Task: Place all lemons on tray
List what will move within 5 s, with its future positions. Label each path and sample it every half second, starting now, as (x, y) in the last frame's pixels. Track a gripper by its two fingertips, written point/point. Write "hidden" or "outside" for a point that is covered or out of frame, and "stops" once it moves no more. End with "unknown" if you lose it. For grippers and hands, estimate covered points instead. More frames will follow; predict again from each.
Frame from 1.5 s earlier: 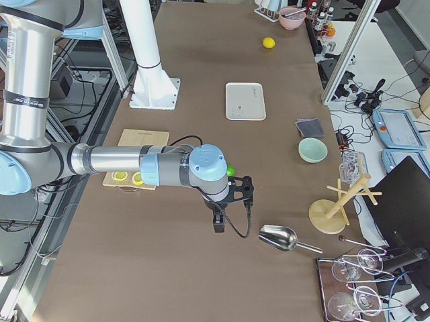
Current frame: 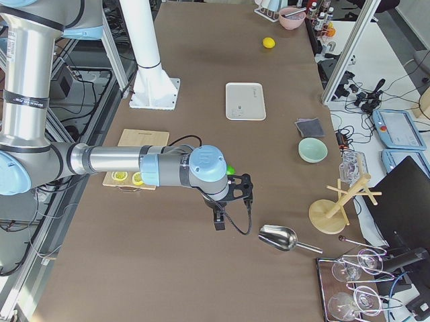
green lemon: (227, 170) hidden hidden (227, 170) (227, 170) (227, 170) (229, 158) (232, 141) (235, 124) (234, 111) (233, 103)
robot's left gripper: outside/(241, 0) (246, 2)/(243, 7) (254, 11)/(252, 16) (260, 20)/(257, 25) (263, 25)/(260, 30) (263, 25)/(261, 30) (264, 26)/(261, 31) (263, 27)/(261, 33) (264, 34)/(261, 41) (266, 39)/(262, 46) (267, 42)/(264, 48)
robot's right gripper: (221, 199)/(222, 224) (223, 188)/(226, 212) (229, 170)/(231, 191) (228, 162)/(229, 180) (230, 162)/(232, 179) (225, 163)/(228, 179) (224, 167)/(227, 180) (226, 154)/(228, 163) (236, 121)/(236, 129) (232, 106)/(233, 114) (232, 100)/(232, 108)

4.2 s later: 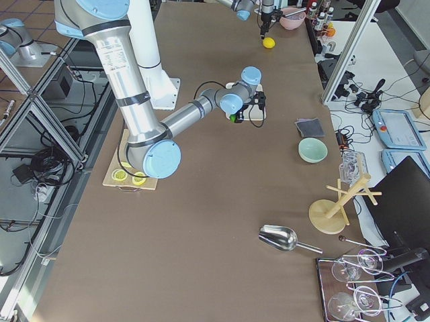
green lemon: (236, 117) (233, 107) (234, 103) (238, 105) (241, 108) stops
yellow lemon: (269, 43) (269, 43) (270, 44) (268, 48) (265, 52) hidden hidden hidden (245, 83) stops
robot's left gripper: (265, 37)/(261, 43) (267, 40)/(263, 47) (267, 43)/(264, 49) (269, 46)/(267, 50) (256, 61)/(256, 64) (243, 80)/(243, 83) (241, 85)/(242, 89) (246, 71)/(246, 76) (252, 35)/(249, 42) (249, 13)/(245, 19) (245, 8)/(241, 13)
robot's right gripper: (235, 113)/(236, 122) (232, 103)/(232, 111) (233, 100)/(233, 107) (237, 102)/(237, 109) (240, 99)/(240, 111) (249, 99)/(249, 112) (255, 107)/(256, 122) (259, 121)/(260, 136) (261, 147)/(265, 163) (254, 180)/(258, 200) (249, 198)/(252, 220)

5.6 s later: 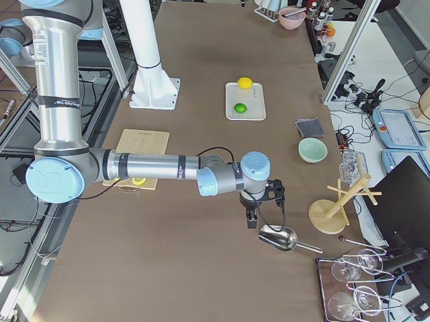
robot's right gripper: (248, 203)/(250, 225) (249, 202)/(252, 224) (250, 203)/(253, 226) (245, 207)/(250, 230) (245, 208)/(249, 231) (247, 206)/(251, 230) (245, 207)/(249, 230) (241, 209)/(245, 232) (239, 211)/(243, 234) (239, 210)/(243, 233) (243, 207)/(247, 230)

